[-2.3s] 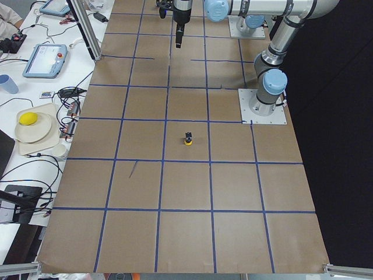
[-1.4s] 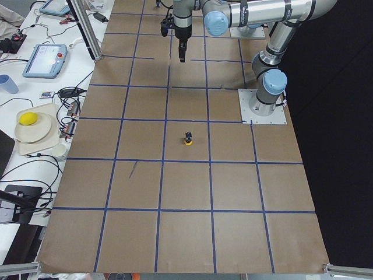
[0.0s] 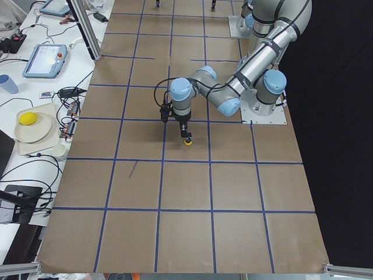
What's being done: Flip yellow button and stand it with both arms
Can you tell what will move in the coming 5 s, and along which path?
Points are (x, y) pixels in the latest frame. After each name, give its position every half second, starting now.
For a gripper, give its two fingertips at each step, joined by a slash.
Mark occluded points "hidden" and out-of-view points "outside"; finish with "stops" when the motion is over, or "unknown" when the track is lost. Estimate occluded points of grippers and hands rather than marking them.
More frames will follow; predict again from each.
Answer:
yellow and black push button: (188, 139) (188, 139) (188, 139) (188, 139) (188, 139) (187, 116) (185, 90) (183, 63) (181, 34) (179, 5) (178, 2)
robot's left gripper: (185, 136)/(184, 121) (187, 141)/(186, 126) (188, 143)/(188, 129) (189, 143)/(188, 130) (189, 141)/(188, 134) (182, 135)/(182, 128) (178, 106)/(179, 99) (184, 61)/(185, 53) (183, 27)/(183, 19) (180, 13)/(180, 5) (179, 9)/(179, 1)

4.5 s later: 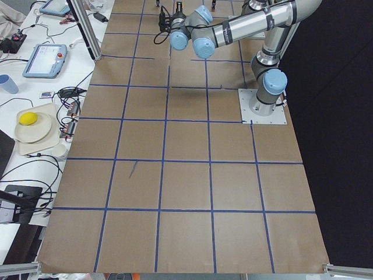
robot's left gripper: (179, 13)/(180, 5) (179, 9)/(179, 1) (178, 6)/outside (178, 5)/outside (179, 5)/outside (179, 5)/outside (179, 5)/outside (179, 7)/outside (179, 11)/outside (179, 18)/outside (177, 24)/(176, 6)
robot's right gripper: outside outside outside/(184, 0) outside/(186, 2) outside/(184, 3) outside/(184, 2) (176, 1)/(182, 2) (176, 0)/(182, 2) outside/(181, 1) outside (184, 0)/outside

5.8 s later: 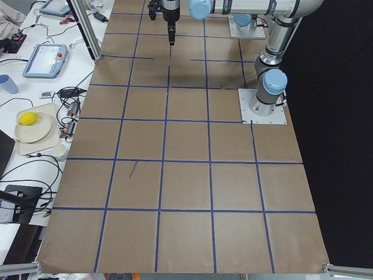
robot's right gripper: outside outside outside outside outside outside (190, 1)/outside (191, 3)/outside outside outside outside

